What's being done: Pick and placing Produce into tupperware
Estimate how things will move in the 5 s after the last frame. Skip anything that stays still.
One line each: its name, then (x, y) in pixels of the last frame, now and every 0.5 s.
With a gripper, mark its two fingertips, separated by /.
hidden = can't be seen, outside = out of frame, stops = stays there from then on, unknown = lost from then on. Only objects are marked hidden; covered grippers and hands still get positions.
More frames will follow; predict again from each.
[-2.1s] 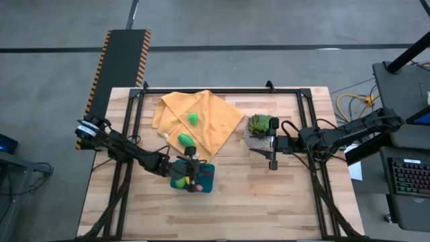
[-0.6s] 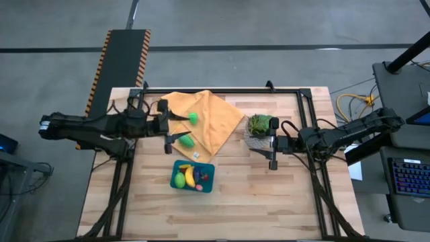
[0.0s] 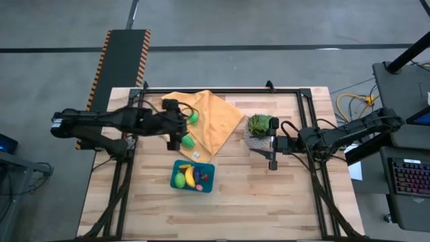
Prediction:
oblong green toy vegetable: (186, 141) (187, 141) (187, 141) (187, 141) (187, 141) (187, 141) (188, 140) (188, 139) (190, 139) (196, 141) (200, 151)
robot's left gripper: (187, 117)/(187, 131) (188, 129)/(185, 141) (187, 133)/(182, 144) (187, 136)/(182, 146) (188, 135)/(183, 145) (188, 136)/(184, 145) (188, 136)/(184, 143) (187, 134)/(183, 142) (188, 133)/(185, 141) (201, 136)/(199, 146) (202, 147)/(199, 156)

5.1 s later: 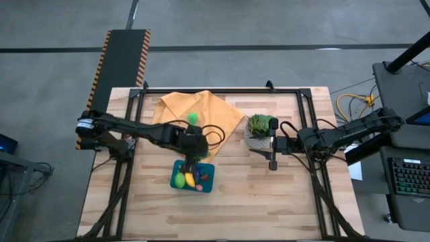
oblong green toy vegetable: (201, 153) (201, 159) (202, 164) (202, 168) (202, 169) (201, 172) (202, 174) stops
robot's left gripper: (201, 149)/(199, 158) (200, 154)/(199, 164) (202, 159)/(201, 168) (201, 162)/(200, 171) (201, 162)/(200, 172) (201, 164)/(200, 173) (201, 166)/(199, 176) (199, 167)/(198, 177) (200, 166)/(198, 177) (204, 163)/(203, 176) (204, 131)/(207, 142)

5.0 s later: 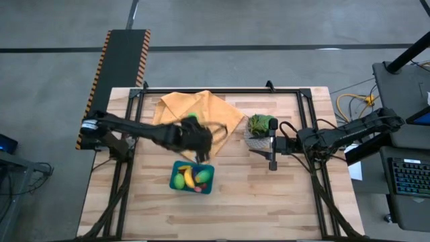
robot's left gripper: (204, 131)/(207, 142) (192, 99)/(201, 104) (191, 88)/(200, 91) (187, 91)/(196, 94) (191, 95)/(199, 99) (184, 103)/(194, 104) (188, 110)/(198, 110) (188, 116)/(198, 117) stops

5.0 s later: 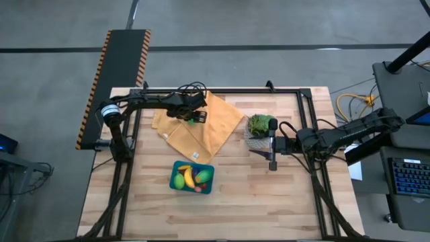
green toy pepper: (191, 119) (193, 121) (195, 124) (195, 154) (194, 168) (191, 172) (191, 173) hidden hidden (191, 173) (191, 173)
robot's left gripper: (187, 116)/(194, 118) (189, 116)/(197, 119) (196, 122)/(203, 125) (198, 152)/(204, 158) (184, 164)/(191, 170) (183, 171)/(189, 178) (184, 169)/(190, 178) (210, 166)/(213, 180) (227, 156)/(226, 169) (187, 124)/(189, 134) (171, 125)/(172, 130)
robot's right gripper: (249, 149)/(249, 139) (249, 149)/(249, 139) (249, 149)/(249, 139) (249, 149)/(249, 139) (249, 149)/(249, 139) (249, 149)/(249, 139) (249, 149)/(249, 139) (249, 149)/(249, 139) (255, 148)/(255, 137) (268, 146)/(267, 136) (284, 141)/(283, 131)

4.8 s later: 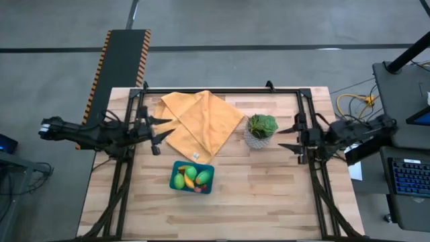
robot's left gripper: (173, 121)/(175, 129) (170, 130)/(170, 131) (172, 138)/(172, 138) (170, 146)/(170, 146) stops
robot's right gripper: (277, 144)/(276, 134) (284, 135)/(284, 126) (281, 133)/(281, 133) (277, 143)/(277, 143) (276, 142)/(276, 142) (272, 139)/(272, 139) (273, 141)/(273, 141) stops

